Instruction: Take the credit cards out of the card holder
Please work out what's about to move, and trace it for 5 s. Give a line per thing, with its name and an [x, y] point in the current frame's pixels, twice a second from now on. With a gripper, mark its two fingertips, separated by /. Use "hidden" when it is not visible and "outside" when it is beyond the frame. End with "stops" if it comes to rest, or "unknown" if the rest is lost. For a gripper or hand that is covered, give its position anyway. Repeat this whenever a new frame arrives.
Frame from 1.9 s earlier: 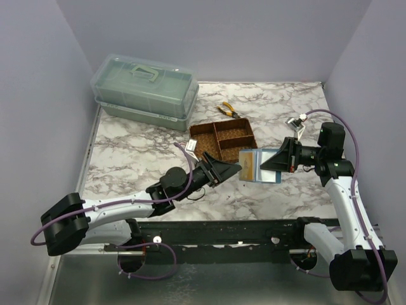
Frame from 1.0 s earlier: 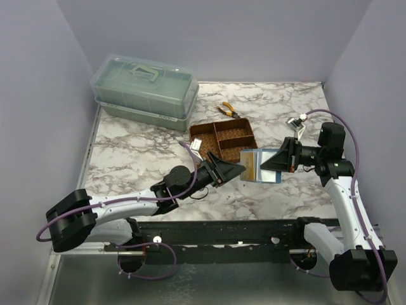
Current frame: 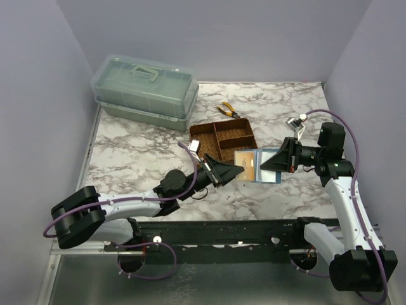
blue card holder: [258, 166] [258, 167] [253, 167] [252, 171] [252, 179] [247, 187] [242, 195] hidden hidden hidden hidden
left gripper: [244, 168]/[243, 170] [244, 170]/[243, 172] [244, 170]/[243, 173] [246, 173]/[245, 176] [247, 179]/[246, 182] [245, 186]/[244, 190] [243, 193]/[241, 197] [233, 187]/[231, 192] [221, 180]/[220, 184] [225, 184]/[224, 188] [217, 194]/[216, 196]
right gripper: [260, 166]/[260, 168] [259, 167]/[259, 170] [270, 149]/[265, 158] [271, 148]/[269, 161] [265, 160]/[268, 172] [264, 163]/[266, 175] [263, 166]/[264, 177] [263, 167]/[264, 178] [263, 168]/[264, 178] [261, 170]/[262, 179] [257, 175]/[257, 180]

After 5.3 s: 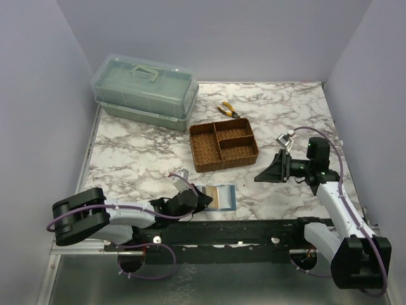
blue card holder: [216, 198] [219, 197] [223, 196] [227, 194] stops
left gripper: [213, 199]/[211, 201] [214, 197]/[213, 199] [219, 196]/[217, 198] [222, 195]/[221, 197] stops
right gripper: [254, 178]/[254, 180] [234, 183]/[234, 186] [225, 186]/[226, 188] [221, 187]/[225, 190] stops

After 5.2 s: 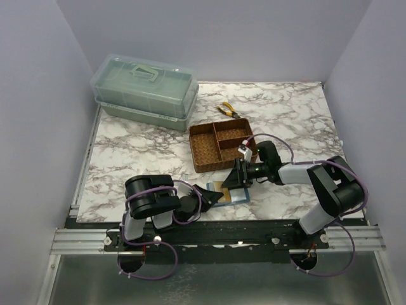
left gripper: [224, 194]/[223, 196] [226, 193]/[224, 194] [227, 191]/[225, 193] [227, 190]/[225, 193] [226, 189]/[225, 192] [223, 189]/[219, 194] [219, 189]/[214, 196] [215, 192]/[212, 197] [217, 193]/[214, 196] [218, 191]/[216, 194] [220, 189]/[218, 192]

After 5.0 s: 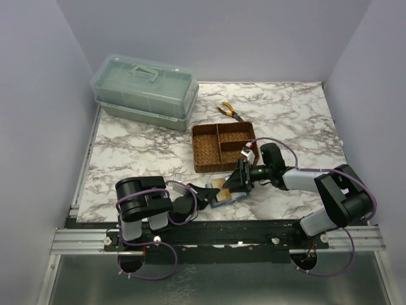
blue card holder: [228, 191] [229, 189] [230, 186] [231, 186] stops
right gripper: [222, 186]/[229, 192] [225, 185]/[229, 189] [228, 184]/[229, 187] [229, 184]/[231, 186] [231, 184]/[232, 186] [231, 184]/[233, 186] [232, 184]/[233, 186] [232, 183]/[234, 186] [231, 183]/[234, 187] stops

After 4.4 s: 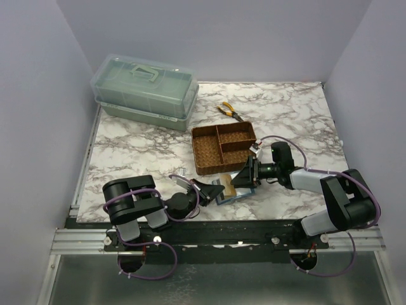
blue card holder: [233, 189] [233, 188] [233, 187] [235, 183] [236, 180] [237, 179] [237, 179] [235, 182] [234, 184] [234, 186] [234, 188]
right gripper: [230, 182]/[234, 187] [229, 182]/[234, 187] [229, 180]/[235, 185] [232, 177]/[236, 182] [234, 175]/[237, 180] [234, 176]/[236, 179] [234, 176]/[236, 178] [235, 176]/[236, 178] [235, 176]/[236, 179] [232, 180]/[235, 183] [230, 183]/[235, 187]

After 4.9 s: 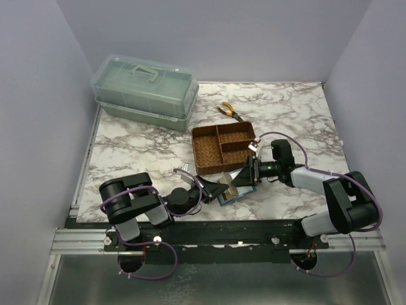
blue card holder: [235, 187] [232, 191] [228, 194] [229, 193] [229, 193] stops
left gripper: [229, 186]/[227, 188] [225, 191]/[224, 193] [221, 197]/[220, 199] [222, 197]/[220, 199] [222, 196]/[221, 198] [222, 195]/[221, 198] [223, 193]/[220, 199] [225, 191]/[220, 198] [227, 190]/[221, 198] [225, 189]/[220, 195] [222, 189]/[220, 191]

